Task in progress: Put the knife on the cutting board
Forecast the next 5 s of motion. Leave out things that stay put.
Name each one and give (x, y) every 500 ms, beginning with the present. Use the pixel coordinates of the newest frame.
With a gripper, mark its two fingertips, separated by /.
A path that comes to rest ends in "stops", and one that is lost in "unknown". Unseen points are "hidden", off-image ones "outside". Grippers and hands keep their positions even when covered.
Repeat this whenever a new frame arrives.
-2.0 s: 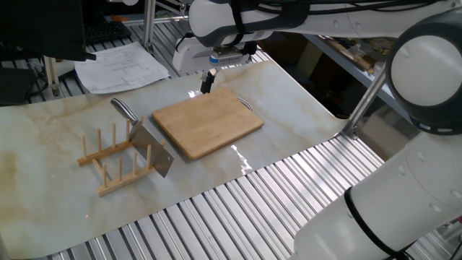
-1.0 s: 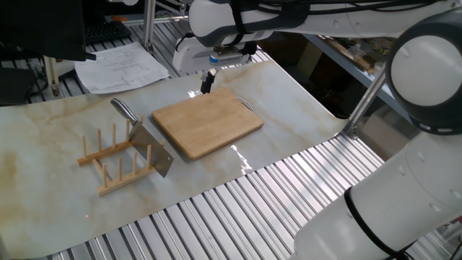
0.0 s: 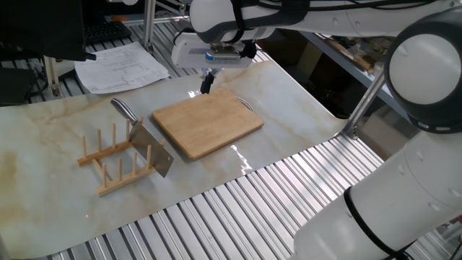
gripper: (205, 92)/(205, 92) (199, 89)/(199, 89) (192, 84)/(192, 84) (191, 84)/(191, 84) (190, 84)/(190, 84) (188, 85)/(188, 85) (177, 93)/(177, 93) (165, 103)/(165, 103) (156, 110)/(156, 110) (153, 113)/(153, 113) (153, 113)/(153, 113)

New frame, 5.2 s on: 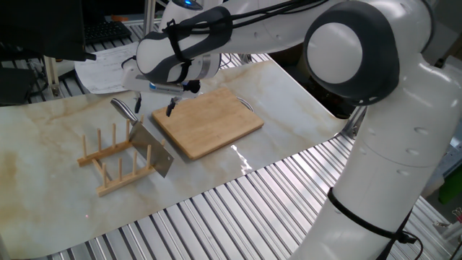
gripper: (153, 113)/(153, 113) (166, 115)/(138, 112) (160, 121)/(131, 120) (159, 126)/(130, 126) (158, 130)/(130, 131) (158, 130)/(131, 131) (161, 133)/(133, 135) (161, 133)/(133, 135) (161, 133)/(133, 135) (161, 133)/(134, 135) (158, 136)/(130, 139)

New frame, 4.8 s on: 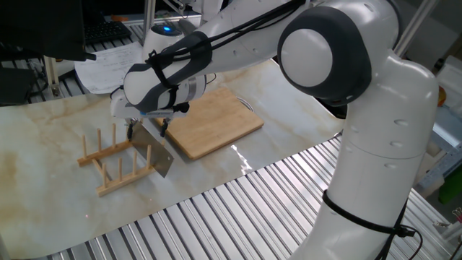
steel cleaver knife: (145, 141) (145, 141) (145, 141) (145, 141) (145, 141) (145, 141) (145, 140) (147, 140) (146, 133) (148, 125) (153, 116)
gripper: (160, 135)/(132, 137) (158, 136)/(130, 140) (157, 134)/(131, 142) (156, 133)/(132, 143) (156, 133)/(132, 143) (156, 133)/(132, 143) (156, 133)/(132, 143) (143, 137)/(143, 137) (142, 131)/(141, 131) (143, 126)/(143, 126) (149, 114)/(148, 114)

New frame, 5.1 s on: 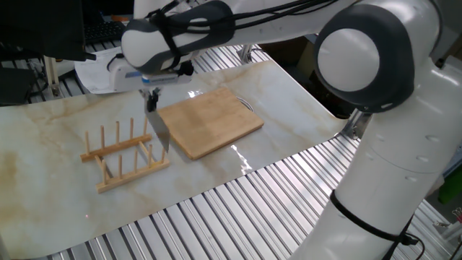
steel cleaver knife: (154, 115) (166, 106) (172, 102) (178, 102) (179, 105) (178, 107) (177, 109) (175, 110) stops
gripper: (151, 111)/(151, 111) (164, 99)/(164, 100) (170, 97)/(170, 97) (177, 98)/(177, 98) (178, 101)/(178, 101) (175, 106)/(175, 106) (174, 107)/(174, 107) (174, 107)/(174, 107) (174, 107)/(174, 107) (174, 107)/(174, 107) (184, 108)/(164, 113)

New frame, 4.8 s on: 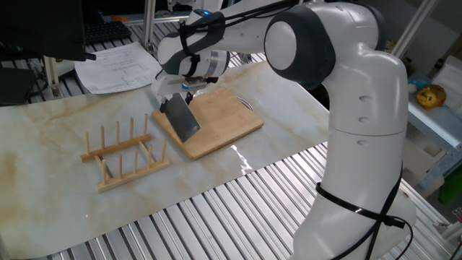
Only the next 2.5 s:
gripper: (183, 107)/(163, 112) (184, 111)/(164, 119) (184, 109)/(164, 118) (187, 105)/(166, 113) (189, 100)/(168, 107) (191, 97)/(169, 105)

